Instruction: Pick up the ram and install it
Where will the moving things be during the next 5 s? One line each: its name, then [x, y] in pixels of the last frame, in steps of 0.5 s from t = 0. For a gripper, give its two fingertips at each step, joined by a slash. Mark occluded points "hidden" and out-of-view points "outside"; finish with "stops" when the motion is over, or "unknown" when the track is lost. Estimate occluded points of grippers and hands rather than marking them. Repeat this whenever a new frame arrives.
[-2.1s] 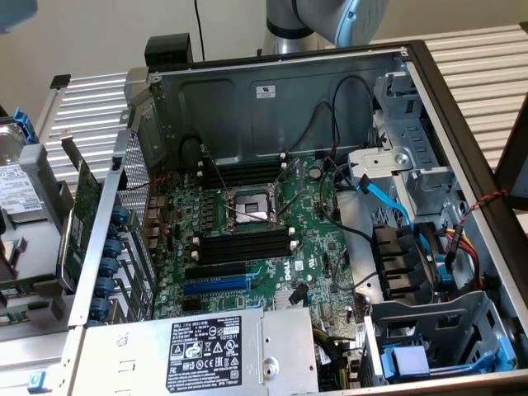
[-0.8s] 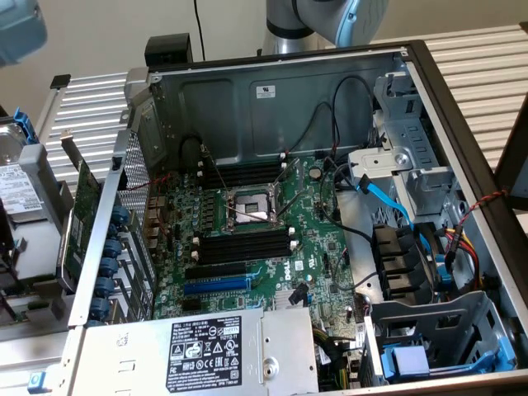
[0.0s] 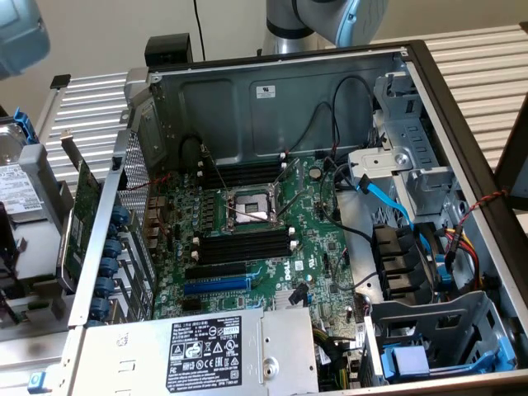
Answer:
green RAM stick: [5, 315] [4, 314] [4, 314] [3, 313] [2, 299] [1, 284] [0, 270] [0, 255] [0, 238] [0, 220] [1, 211]

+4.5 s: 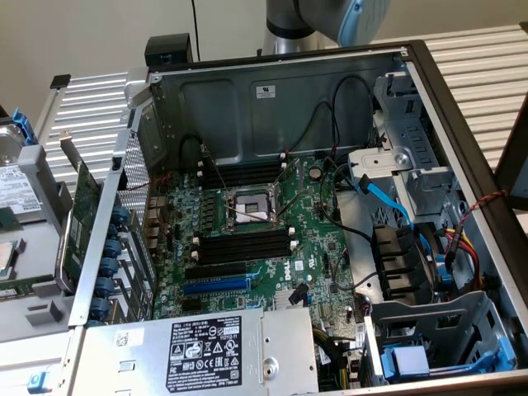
green RAM stick: [0, 220] [1, 211] [1, 201] [2, 192] [5, 178] [9, 164] [13, 150] [27, 145] [43, 142] [59, 139] [76, 135]
black two-finger gripper: outside outside outside outside outside outside [25, 148]/[27, 144] [39, 145]/[41, 140] [57, 142]/[59, 137] [74, 138]/[76, 133] [93, 134]/[95, 129]

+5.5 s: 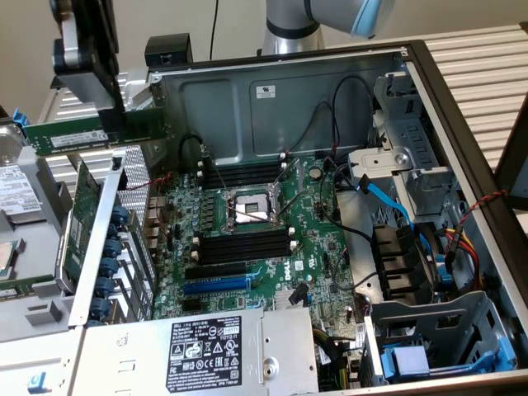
green RAM stick: [97, 131] [119, 127] [140, 123] [152, 114] [165, 106] [179, 100] [193, 94] [199, 90] [203, 87] [206, 84] [208, 82]
black two-finger gripper: [114, 130]/[116, 125] [137, 125]/[138, 120] [158, 120]/[159, 116] [170, 111]/[171, 106] [183, 102]/[184, 98] [196, 97]/[197, 92] [210, 91]/[211, 87] [217, 87]/[218, 83] [220, 84]/[221, 80] [223, 81]/[224, 77] [226, 79]/[226, 75]

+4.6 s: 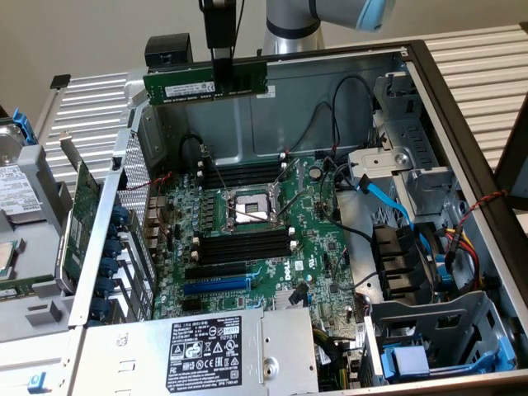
green RAM stick: [206, 83] [209, 82] [211, 80] [214, 80] [217, 83] [219, 85] [219, 87] [220, 89] [223, 93] [225, 96] [226, 97]
black two-finger gripper: [224, 80]/[224, 76] [226, 79]/[227, 75] [229, 78]/[229, 73] [231, 78]/[232, 74] [233, 80]/[234, 76] [234, 83]/[235, 79] [235, 85]/[236, 81] [236, 87]/[237, 83] [239, 91]/[240, 87] [242, 94]/[243, 90] [242, 96]/[243, 92]

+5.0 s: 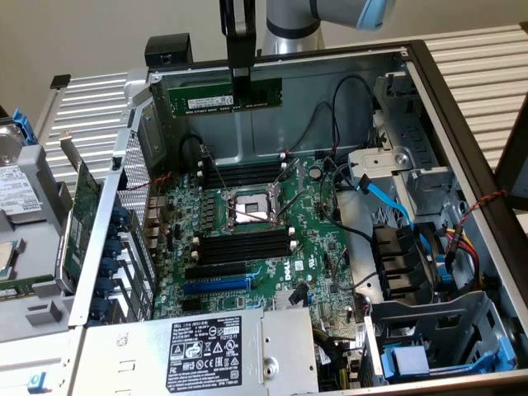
green RAM stick: [226, 97] [227, 99] [227, 103] [228, 110] [229, 118] [229, 125] [231, 132] [233, 138] [235, 142] [237, 147] [238, 154]
black two-finger gripper: [242, 96]/[243, 92] [242, 98]/[243, 94] [243, 101]/[243, 97] [243, 109]/[244, 105] [244, 117]/[244, 113] [245, 124]/[246, 120] [246, 132]/[247, 127] [247, 137]/[248, 133] [250, 140]/[250, 136] [251, 146]/[252, 142] [253, 153]/[253, 149]

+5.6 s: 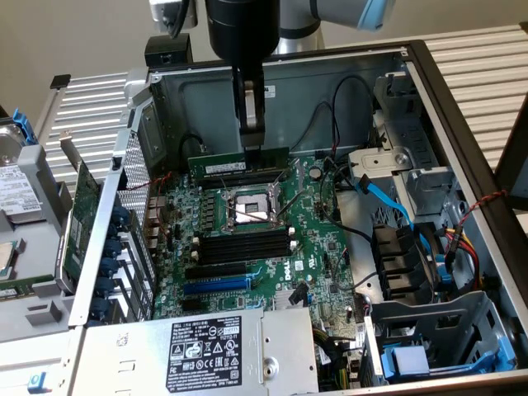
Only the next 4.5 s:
green RAM stick: [239, 164] [240, 171] [241, 178] [241, 183] [241, 186] [241, 189] [241, 192] [241, 195] stops
black two-finger gripper: [253, 163]/[254, 158] [254, 170]/[255, 166] [254, 177]/[255, 173] [254, 182]/[255, 177] [254, 185]/[255, 181] [254, 189]/[255, 184] [254, 191]/[255, 187] [255, 194]/[255, 190] stops

